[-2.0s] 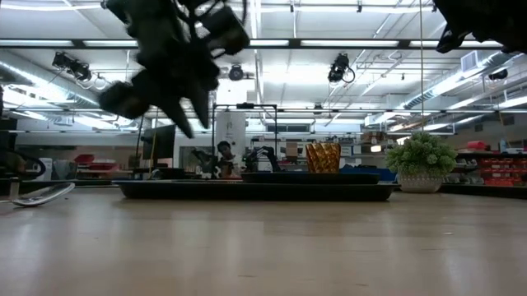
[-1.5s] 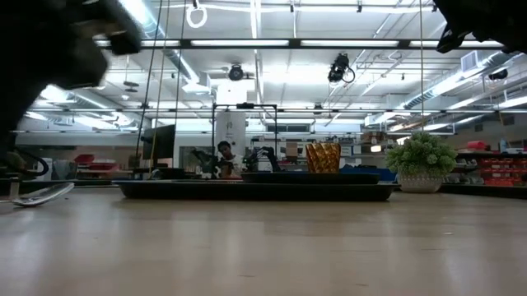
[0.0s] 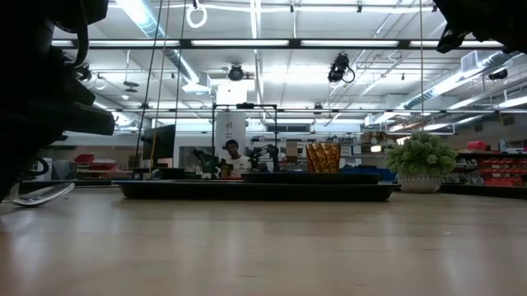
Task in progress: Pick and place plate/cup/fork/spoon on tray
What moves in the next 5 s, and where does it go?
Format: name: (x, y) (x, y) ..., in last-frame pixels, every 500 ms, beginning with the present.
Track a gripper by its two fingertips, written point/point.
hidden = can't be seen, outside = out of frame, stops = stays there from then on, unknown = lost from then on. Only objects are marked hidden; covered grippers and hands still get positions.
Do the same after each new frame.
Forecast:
metal spoon with wooden handle: (31, 197) (31, 197) (30, 196) (35, 198) (35, 198) (35, 198) (41, 182) (88, 158) (161, 160) (187, 169) (201, 179)
robot's left gripper: outside outside outside outside outside outside outside/(2, 200) (78, 163)/(86, 161) (177, 159)/(182, 157) (194, 172)/(199, 170) (203, 185)/(208, 185)

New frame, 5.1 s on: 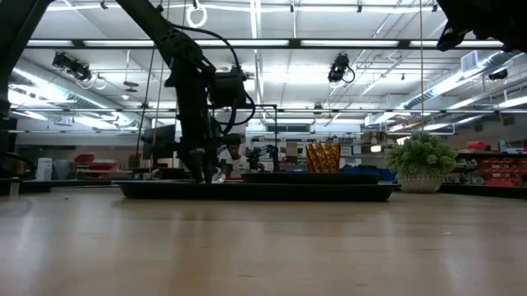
robot's left gripper: (203, 188)/(207, 187) (201, 188)/(210, 187) (210, 159)/(221, 156) (182, 173)/(191, 174) (167, 187)/(175, 189) (173, 193)/(181, 195) (174, 193)/(182, 195) (173, 191)/(177, 192) (178, 187)/(182, 188) (180, 188)/(184, 189) (187, 191)/(191, 192)

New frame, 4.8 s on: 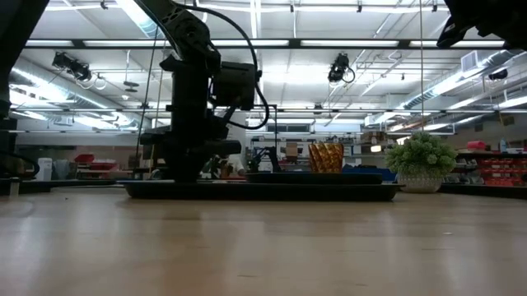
robot's left gripper: (184, 197)/(188, 198) (187, 173)/(191, 173) (228, 140)/(231, 139) (291, 63)/(291, 63) (295, 57)/(295, 57) outside outside outside outside outside (102, 48)/(100, 46)
robot's right gripper: outside outside outside (427, 13)/(422, 17) (411, 73)/(409, 77) (407, 72)/(406, 77) (407, 72)/(406, 77) (407, 71)/(406, 76) (407, 68)/(406, 73) stops

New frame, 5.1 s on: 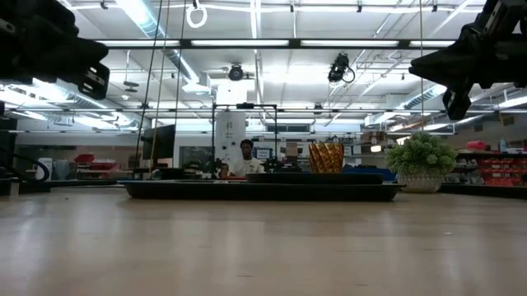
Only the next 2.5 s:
robot's left gripper: (106, 53)/(103, 52) (119, 64)/(117, 63) (116, 43)/(114, 43) (109, 35)/(107, 34) stops

